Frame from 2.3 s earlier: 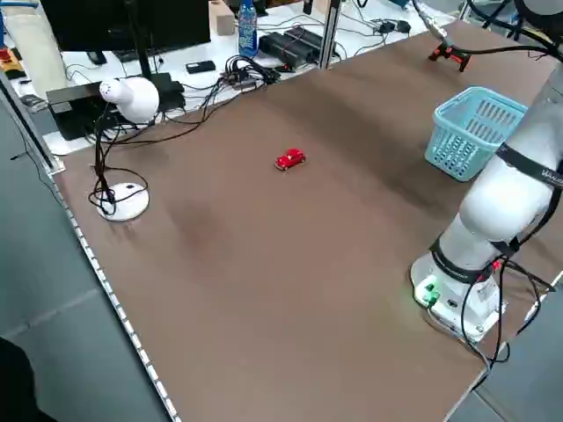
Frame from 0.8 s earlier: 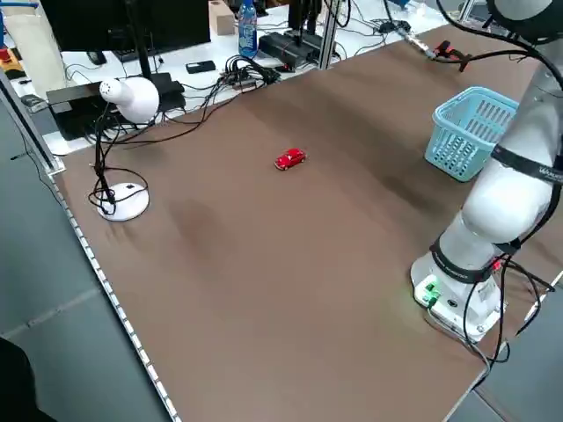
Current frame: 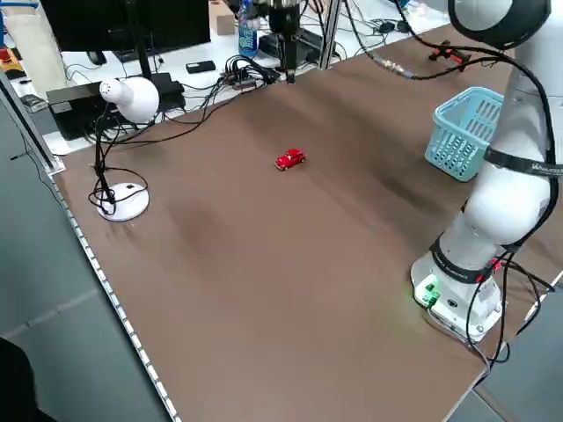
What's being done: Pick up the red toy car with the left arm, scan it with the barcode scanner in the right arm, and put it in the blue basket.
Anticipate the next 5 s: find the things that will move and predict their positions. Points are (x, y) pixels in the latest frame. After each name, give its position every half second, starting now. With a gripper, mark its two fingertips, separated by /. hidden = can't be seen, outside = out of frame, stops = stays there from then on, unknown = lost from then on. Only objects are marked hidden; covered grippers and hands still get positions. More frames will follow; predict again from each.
red toy car: (290, 159) (290, 159) (290, 159) (290, 160) (291, 160) (292, 160) (294, 157) (298, 142) (299, 128) (307, 108) (341, 69)
left gripper: (291, 83)/(286, 72) (293, 115)/(287, 105) (294, 147)/(288, 138) (295, 160)/(289, 152) (296, 161)/(290, 154) (296, 161)/(291, 155) (297, 158)/(292, 153) (301, 144)/(297, 138) (302, 130)/(298, 124) (310, 111)/(305, 105) (345, 71)/(339, 66)

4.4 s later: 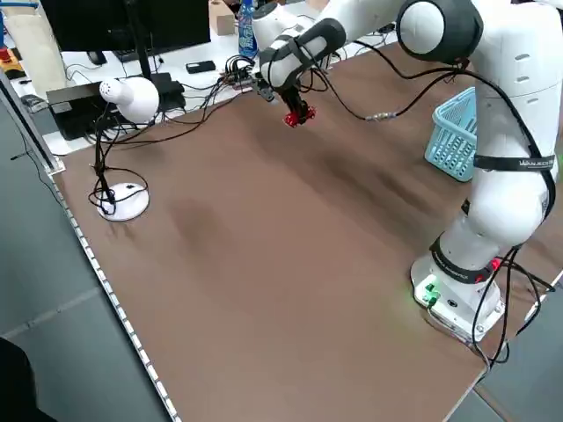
red toy car: (300, 116) (334, 77) (360, 51) (375, 45) (390, 39) (397, 37) stops
black and red barcode scanner: (449, 55) (446, 56) (443, 49) (438, 29) (434, 9) (431, 8) (430, 13) stops
left gripper: (303, 119)/(298, 113) (338, 79)/(332, 74) (365, 53)/(359, 48) (380, 47)/(374, 43) (395, 42)/(388, 37) (401, 39)/(395, 35) stops
right gripper: outside outside (440, 44)/(446, 47) (435, 25)/(442, 28) (431, 6)/(437, 8) (429, 4)/(435, 7) (428, 8)/(434, 11) stops

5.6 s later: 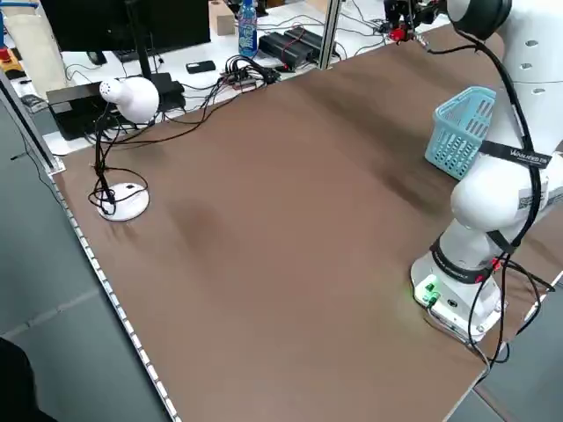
red toy car: (401, 34) (433, 36) (459, 46) (474, 65) (490, 85) (492, 93) (491, 98) (489, 103) stops
black and red barcode scanner: (431, 11) hidden hidden hidden (460, 27) (456, 35) (450, 45) (445, 55) stops
left gripper: (406, 37)/(400, 33) (435, 39)/(433, 34) (458, 48)/(459, 42) (474, 67)/(475, 61) (490, 87)/(492, 81) (491, 94)/(494, 88) (490, 99)/(493, 93) stops
right gripper: (428, 6)/(435, 9) outside outside outside (456, 24)/(462, 26) (451, 32)/(457, 34) (445, 41)/(452, 44) (440, 51)/(446, 54) (439, 52)/(445, 54) (438, 52)/(447, 53) (437, 52)/(450, 50)

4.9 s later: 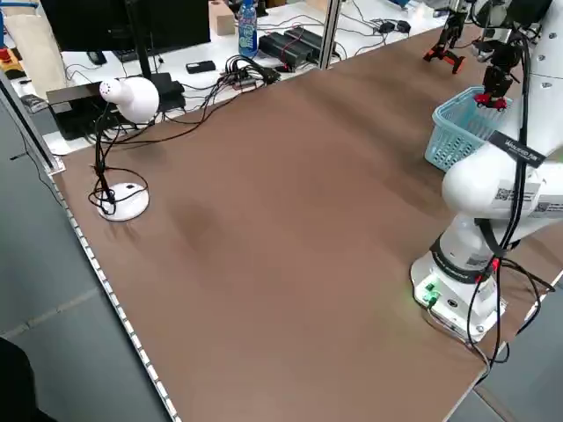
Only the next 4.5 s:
red toy car: (491, 101) (487, 117) (483, 133) (481, 142) stops
left gripper: (489, 103)/(493, 97) (490, 101)/(489, 93) (490, 99)/(486, 90) (469, 86)/(460, 79) (415, 54)/(401, 56) (361, 22)/(342, 33) (339, 17)/(326, 21) (317, 11)/(310, 9) (305, 8)/(303, 2) (310, 8)/(308, 2)

